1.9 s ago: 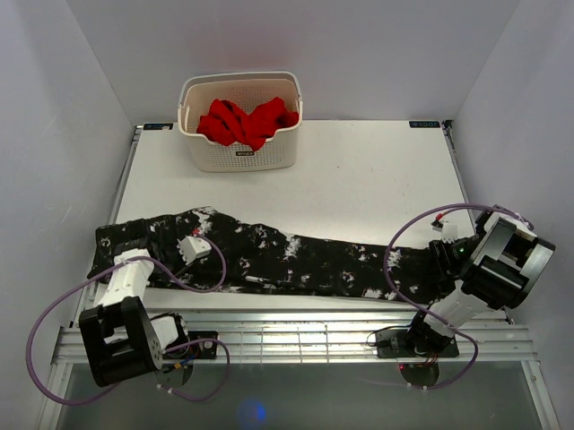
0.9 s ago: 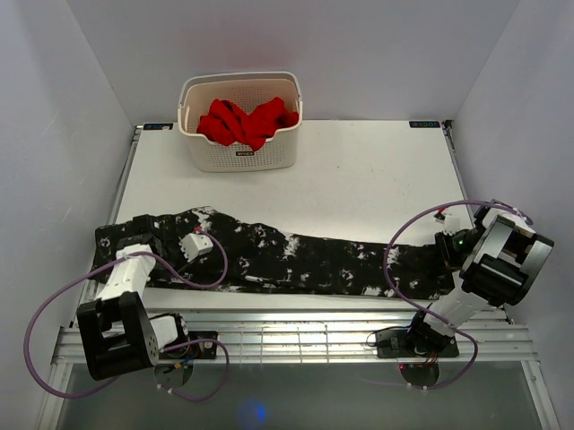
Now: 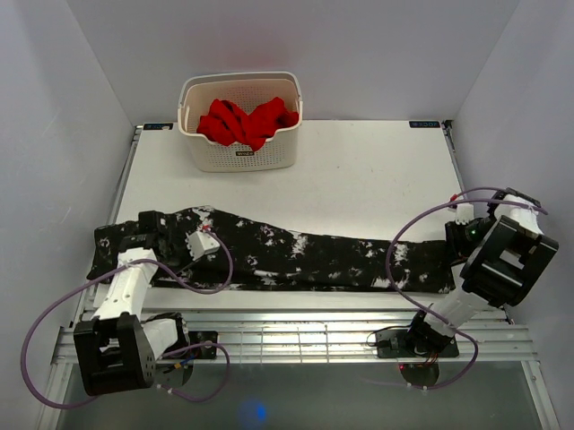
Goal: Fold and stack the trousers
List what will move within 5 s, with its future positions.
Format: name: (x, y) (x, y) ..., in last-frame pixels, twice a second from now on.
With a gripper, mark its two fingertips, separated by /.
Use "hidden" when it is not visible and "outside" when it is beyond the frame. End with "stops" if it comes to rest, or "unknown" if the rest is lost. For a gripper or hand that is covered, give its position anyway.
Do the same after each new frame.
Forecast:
robot's left gripper: (190, 266)/(190, 266) (197, 269)/(197, 269) (198, 267)/(198, 267) (199, 267)/(199, 267) (201, 256)/(201, 256) (206, 251)/(206, 251) (210, 246)/(210, 246) (213, 253)/(213, 253) (225, 246)/(225, 246) stops
robot's right gripper: (443, 265)/(448, 265) (435, 280)/(450, 280) (433, 280)/(445, 282) (437, 278)/(437, 278) (454, 253)/(454, 253) (466, 239)/(466, 239) (472, 223)/(472, 223) (451, 272)/(464, 272) (457, 270)/(469, 263) (452, 285)/(457, 274) (459, 279)/(460, 277)

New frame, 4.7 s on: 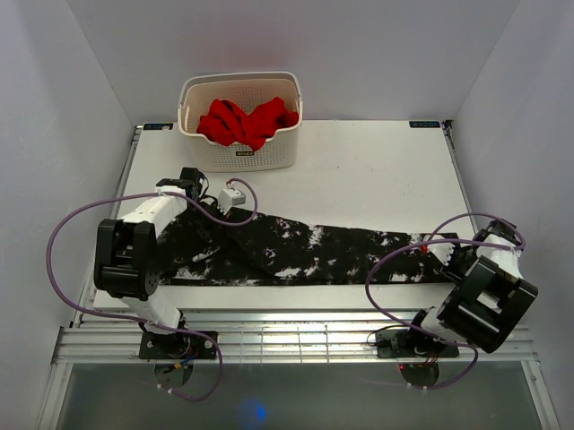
robot's left gripper: (227, 246)/(227, 246) (226, 246)/(226, 246) (224, 255)/(224, 255) (228, 279)/(228, 279) (217, 273)/(217, 273) (224, 262)/(224, 262) (222, 275)/(222, 275) (221, 274)/(221, 274) (220, 269)/(224, 280) (203, 236)/(215, 252) (118, 263)/(134, 261)
robot's right gripper: (457, 283)/(460, 275) (462, 273)/(462, 273) (481, 238)/(481, 238) (477, 247)/(477, 247) (469, 244)/(469, 244) (471, 244)/(471, 244) (471, 243)/(471, 243) (473, 250)/(473, 250) (469, 266)/(469, 266) (473, 250)/(482, 231) (417, 266)/(423, 258)

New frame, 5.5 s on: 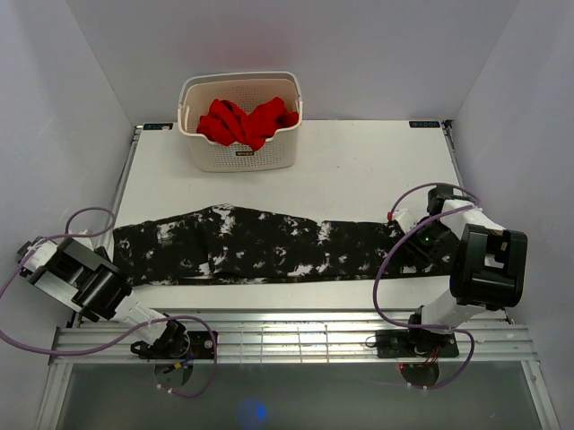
black and white patterned trousers: (281, 248) (282, 248) (281, 248) (282, 249) (282, 250) (286, 253) (290, 256) (292, 268) stops
robot's left gripper: (111, 287)/(124, 280) (129, 278)/(134, 274) (110, 263)/(110, 263) (102, 263)/(126, 265) (194, 201)/(206, 215) (219, 212)/(221, 213) (219, 221)/(219, 221) (218, 251)/(218, 251) (220, 239)/(220, 239) (207, 230)/(210, 242) (194, 206)/(203, 212)
robot's right gripper: (419, 269)/(426, 260) (422, 269)/(429, 260) (426, 268)/(431, 261) (424, 268)/(431, 258) (354, 217)/(364, 193) (321, 177)/(335, 158) (297, 192)/(305, 178) (266, 212)/(272, 202) (237, 237)/(241, 224) (248, 240)/(248, 240) (249, 245)/(251, 233)

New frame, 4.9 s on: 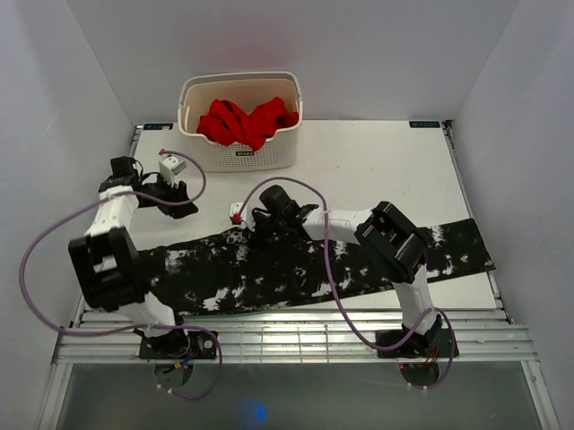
robot's left gripper: (189, 202)/(199, 210) (216, 221)/(221, 219) (230, 227)/(230, 225) (231, 223)/(231, 221) (230, 230)/(231, 227) (232, 225)/(232, 225) (231, 223)/(231, 223) (231, 223)/(231, 223) (230, 223)/(230, 223) (229, 221)/(229, 221) (222, 210)/(226, 206)
robot's right gripper: (249, 243)/(250, 237) (266, 244)/(267, 229) (278, 273)/(277, 262) (279, 279)/(278, 267) (280, 280)/(279, 267) (279, 280)/(278, 267) (263, 302)/(260, 292) (261, 298)/(260, 293) (260, 295)/(260, 295) (259, 301)/(259, 301) (260, 306)/(258, 290)

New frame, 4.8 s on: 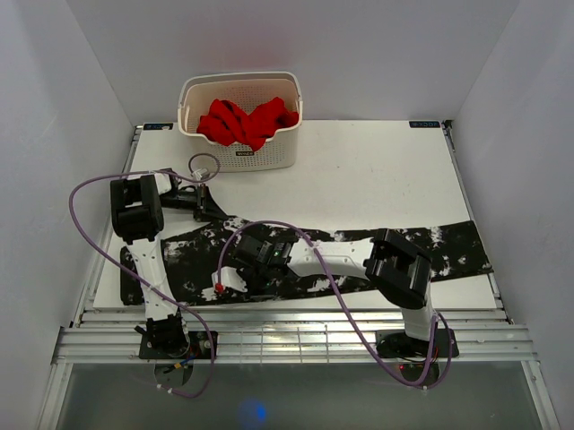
black and white patterned trousers: (294, 262) (291, 260) (289, 259) (279, 253) (272, 251) (269, 251) (287, 247) (287, 245) (269, 245) (260, 245) (259, 245)
robot's left gripper: (228, 218)/(228, 218) (196, 193)/(210, 191) (169, 260)/(187, 261) (146, 252)/(160, 250) (137, 252)/(157, 250) (135, 251)/(158, 249) (139, 232)/(165, 233) (161, 256)/(181, 257) (164, 260)/(178, 262) stops
robot's right gripper: (257, 300)/(257, 300) (297, 244)/(305, 221) (364, 264)/(380, 248) (393, 248)/(413, 237) (448, 253)/(470, 250) (447, 260)/(451, 260) (480, 242)/(481, 242) (415, 210)/(415, 210) (336, 221)/(337, 221) (294, 232)/(294, 232) (280, 239)/(280, 239)

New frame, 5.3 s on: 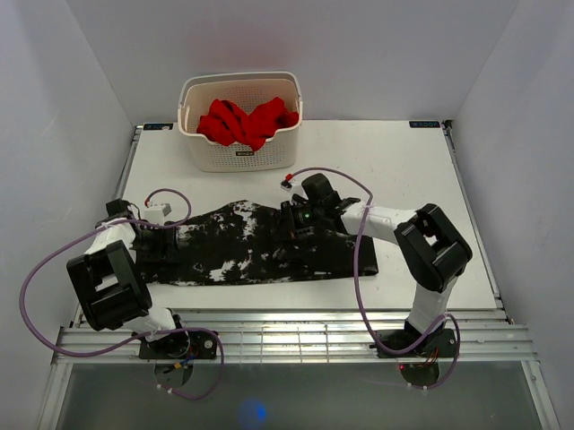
black and white patterned trousers: (258, 245) (256, 245) (256, 245) (256, 245) (256, 243) (257, 242) (268, 242) (287, 241) (307, 232) (311, 229) (304, 232)
robot's left gripper: (162, 261)/(180, 261) (162, 260)/(183, 261) (169, 226)/(189, 232) (259, 243)/(266, 245) (266, 247)/(273, 241) (202, 203)/(215, 199) (161, 230)/(174, 221) (148, 242)/(161, 232) (185, 241)/(197, 235) (214, 251)/(222, 243) (234, 252)/(234, 252)
robot's right gripper: (272, 240)/(273, 240) (264, 244)/(266, 243) (287, 217)/(301, 207) (338, 258)/(344, 257) (347, 252)/(354, 257) (383, 237)/(391, 238) (365, 240)/(372, 241) (392, 235)/(392, 235) (414, 195)/(414, 195) (365, 190)/(366, 190) (321, 199)/(321, 199)

